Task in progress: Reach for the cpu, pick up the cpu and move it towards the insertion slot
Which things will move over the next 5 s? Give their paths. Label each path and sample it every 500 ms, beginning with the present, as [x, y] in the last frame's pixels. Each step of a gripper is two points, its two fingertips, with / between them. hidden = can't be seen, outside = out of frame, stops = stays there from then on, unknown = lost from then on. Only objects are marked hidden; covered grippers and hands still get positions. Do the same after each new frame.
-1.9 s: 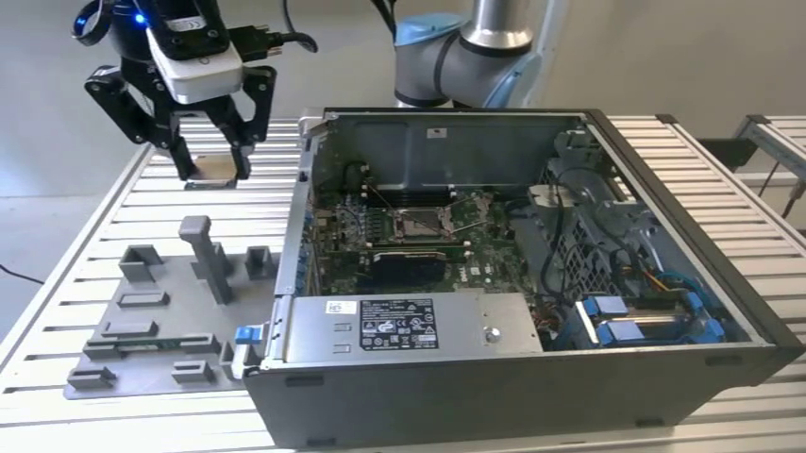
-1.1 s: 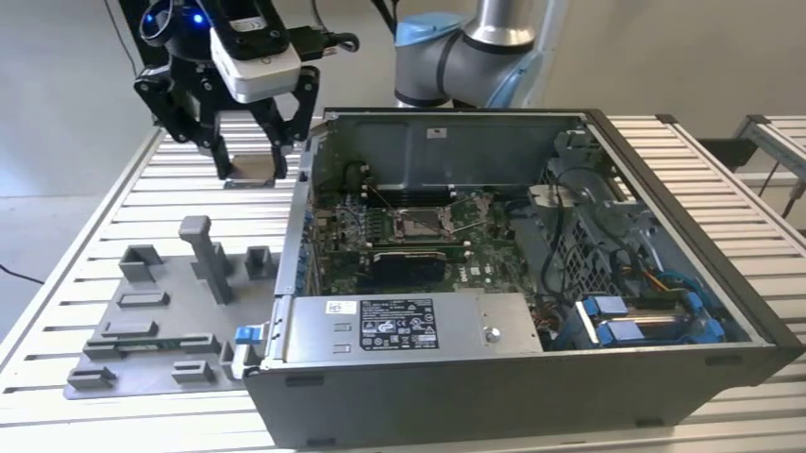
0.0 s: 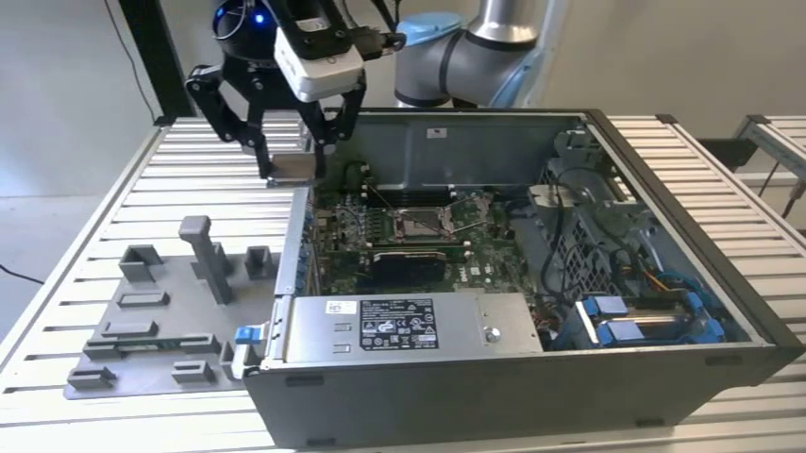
square silver CPU: [292, 170] [310, 170] [326, 170] [341, 170] [353, 170] [365, 169] [376, 169] [388, 169] [396, 168] [404, 167] [412, 167]
gripper: [303, 179]/[303, 179] [320, 179]/[320, 179] [336, 179]/[336, 179] [349, 179]/[349, 179] [362, 179]/[362, 179] [374, 179]/[374, 179] [384, 179]/[384, 179] [394, 179]/[394, 179] [404, 179]/[404, 179] [416, 179]/[416, 179] [425, 179]/[425, 179]

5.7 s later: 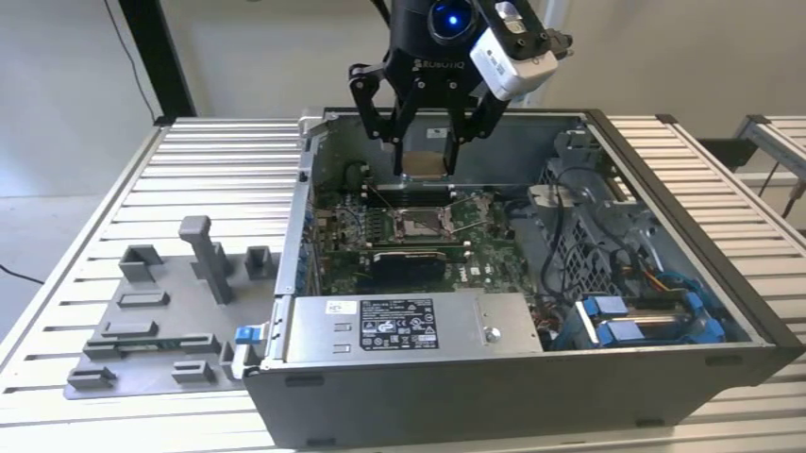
square silver CPU: [423, 166] [429, 166] [434, 166] [439, 166] [445, 166] [445, 166] [445, 165] [444, 161] [443, 157] [442, 153] [441, 150]
gripper: [426, 179]/[426, 179] [428, 179]/[428, 179] [432, 179]/[432, 179] [440, 180]/[440, 180] [446, 180]/[446, 180] [447, 180]/[447, 180] [448, 180]/[448, 180] [447, 176]/[447, 176] [446, 172]/[446, 172] [444, 167]/[444, 167] [444, 164]/[444, 164]

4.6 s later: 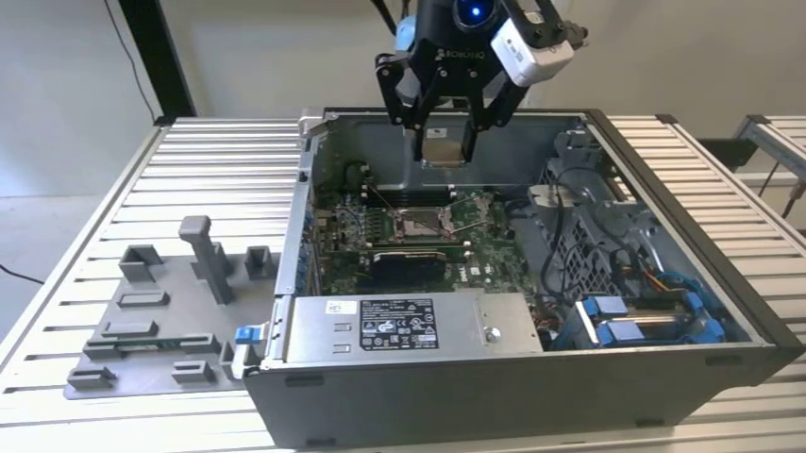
square silver CPU: [442, 152] [441, 150] [440, 147] [439, 144] [439, 143] [439, 142] [438, 140] [438, 137] [437, 132] [438, 127] [439, 123]
gripper: [444, 166]/[444, 166] [443, 163]/[443, 163] [442, 159]/[442, 159] [442, 158]/[442, 158] [441, 155]/[441, 155] [441, 154]/[441, 154] [440, 152]/[440, 152] [440, 150]/[440, 150] [438, 144]/[438, 144] [437, 138]/[437, 138] [442, 133]/[442, 133]

